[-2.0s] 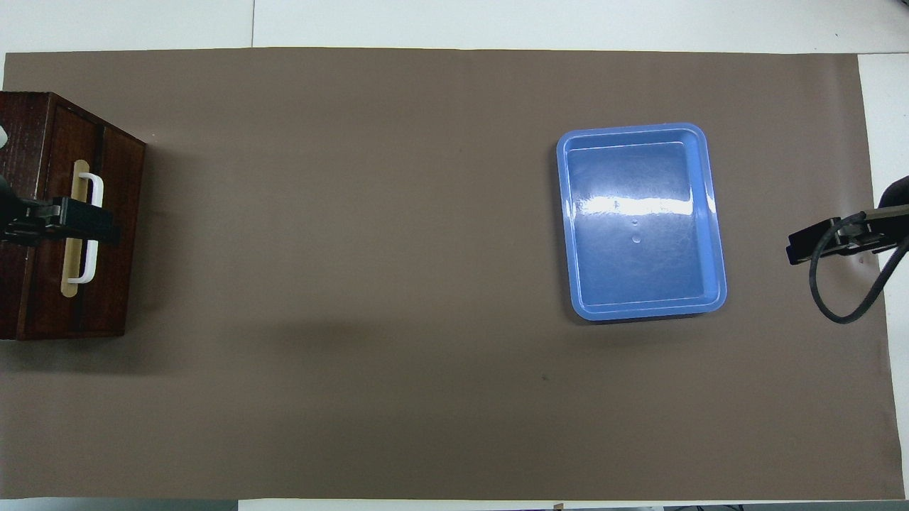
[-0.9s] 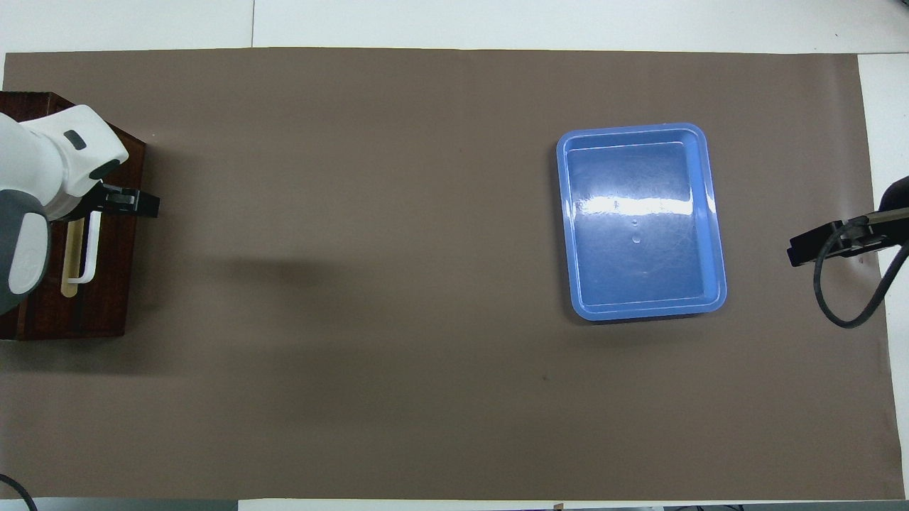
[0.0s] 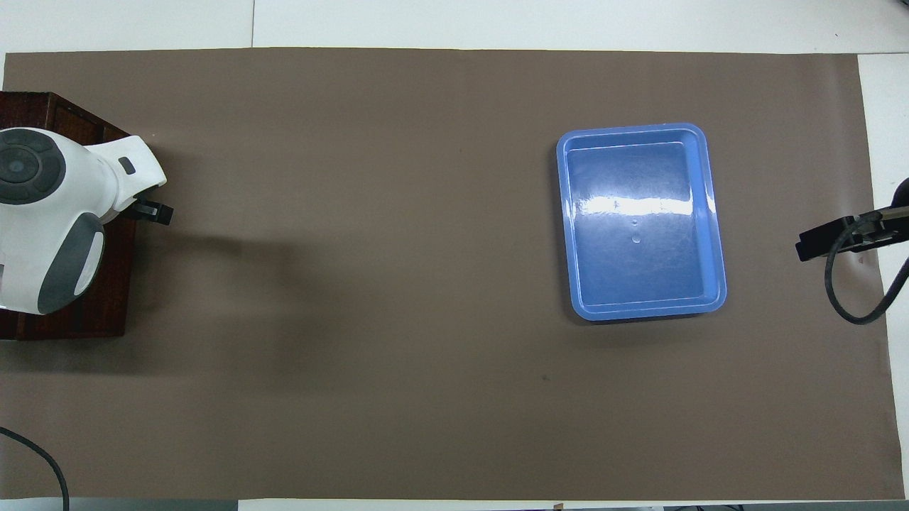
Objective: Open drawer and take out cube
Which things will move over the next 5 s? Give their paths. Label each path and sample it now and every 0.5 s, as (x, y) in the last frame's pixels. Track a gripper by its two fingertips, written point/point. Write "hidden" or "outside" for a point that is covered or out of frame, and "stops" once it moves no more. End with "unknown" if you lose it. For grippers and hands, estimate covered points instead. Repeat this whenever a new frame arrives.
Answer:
wooden drawer with white handle: (60, 224) (60, 224) (94, 224) (119, 229) stops
yellow cube: hidden hidden (102, 216) (143, 221) (143, 221) (143, 221) (143, 221) (141, 221) (169, 210) (267, 209) (337, 235)
robot's left gripper: (152, 211)/(88, 194) (158, 214)/(95, 200) (250, 213)/(191, 205) (274, 213)/(215, 208) (212, 179)/(143, 189) (139, 179)/(76, 201) (165, 192)/(108, 217) (154, 198)/(124, 214) (136, 166)/(106, 192) (260, 186)/(249, 221) (318, 215)/(325, 251)
robot's right gripper: (886, 231)/(808, 245) (893, 227)/(814, 241) (882, 230)/(803, 242) (874, 233)/(796, 245) (872, 233)/(794, 246) (863, 236)/(788, 248) (840, 244)/(765, 248) (723, 281)/(655, 257) (573, 286)/(527, 240) (495, 290)/(466, 234) (444, 293)/(425, 237)

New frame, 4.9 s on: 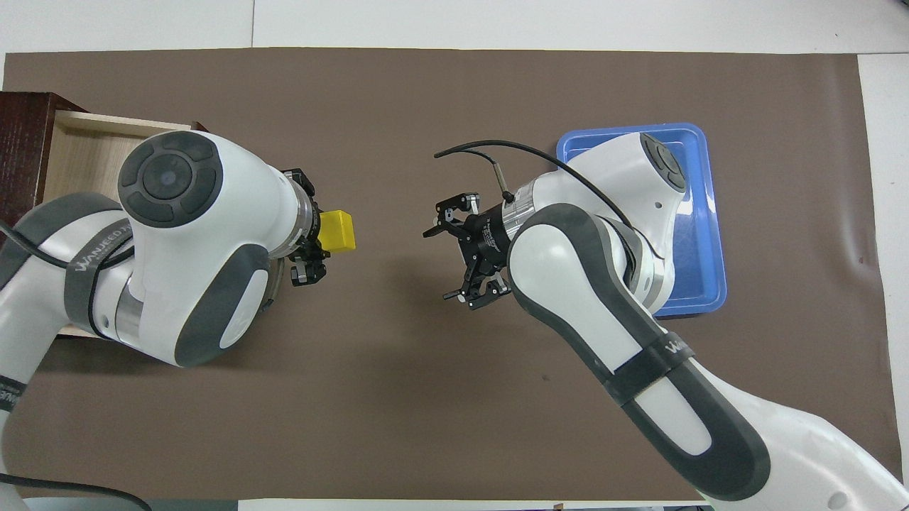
wooden drawer with white handle: (119, 229) (119, 229) (119, 229) (119, 229) (119, 229) (119, 229) (119, 229) (119, 229) (85, 225) (63, 224) (60, 224)
yellow cube: (332, 231) (365, 254) (375, 261) (381, 265) (383, 265) (382, 264) (383, 257) (517, 188) (603, 192) (638, 242) (643, 258)
robot's left gripper: (315, 213)/(319, 249) (345, 242)/(358, 274) (354, 250)/(367, 282) (361, 255)/(373, 287) (360, 253)/(371, 286) (359, 251)/(371, 285) (299, 211)/(308, 270) (204, 191)/(190, 248) (112, 176)/(95, 233) (76, 180)/(54, 236) (85, 181)/(38, 231)
robot's right gripper: (450, 292)/(430, 236) (407, 298)/(391, 243) (399, 292)/(383, 236) (392, 291)/(377, 235) (385, 285)/(376, 252) (386, 283)/(376, 251) (395, 272)/(386, 239) (541, 199)/(536, 166) (620, 216)/(613, 185) (640, 262)/(634, 233) (642, 272)/(636, 243)

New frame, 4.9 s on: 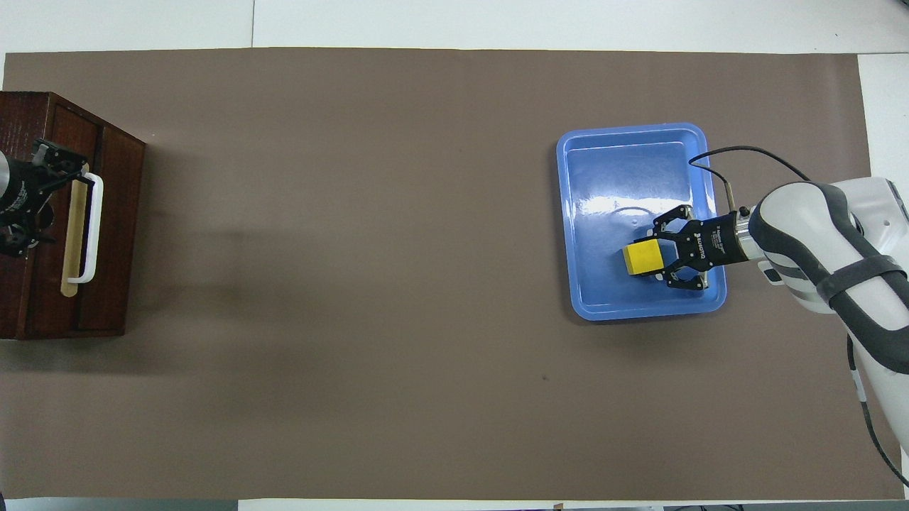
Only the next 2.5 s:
robot's left gripper: (82, 179)/(47, 233) (97, 210)/(25, 245) (121, 240)/(42, 253) (123, 251)/(44, 260) stops
robot's right gripper: (641, 271)/(635, 242) (642, 275)/(636, 247) (646, 287)/(636, 242) (667, 268)/(650, 217) (728, 258)/(689, 209) (785, 235)/(721, 218)

